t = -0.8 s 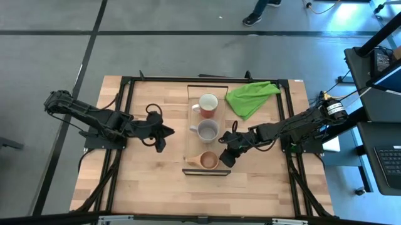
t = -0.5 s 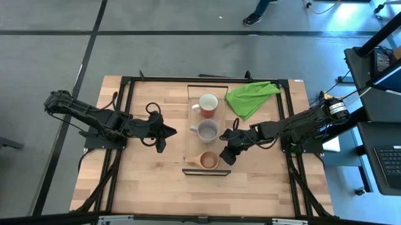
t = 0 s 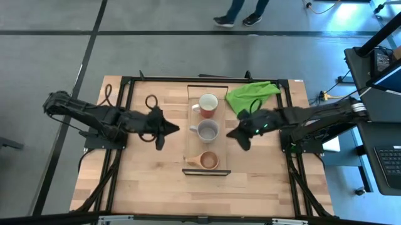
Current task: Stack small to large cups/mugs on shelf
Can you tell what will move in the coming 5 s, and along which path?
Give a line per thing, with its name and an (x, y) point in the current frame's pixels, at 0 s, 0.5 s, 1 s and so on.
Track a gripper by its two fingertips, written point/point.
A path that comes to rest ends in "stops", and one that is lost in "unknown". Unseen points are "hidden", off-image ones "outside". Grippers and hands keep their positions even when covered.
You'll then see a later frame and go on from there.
robot's left gripper: (179, 129)/(179, 130) (177, 112)/(178, 113) (167, 124)/(166, 126) (147, 127)/(146, 129) (137, 116)/(136, 117) (140, 116)/(140, 117) (150, 119)/(149, 121) (153, 120)/(153, 121) (157, 121)/(156, 123) stops
robot's right gripper: (227, 137)/(227, 137) (242, 117)/(241, 116) (238, 128)/(237, 127) (221, 133)/(221, 132) (234, 110)/(233, 109) (250, 116)/(250, 115) (251, 118)/(250, 117) (251, 123)/(250, 122) (249, 125)/(248, 124) (250, 122)/(249, 121) (257, 121)/(256, 120)

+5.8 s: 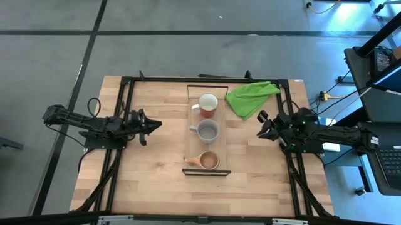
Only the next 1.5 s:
robot's right gripper: (259, 136)/(258, 135) (248, 130)/(247, 129) stops

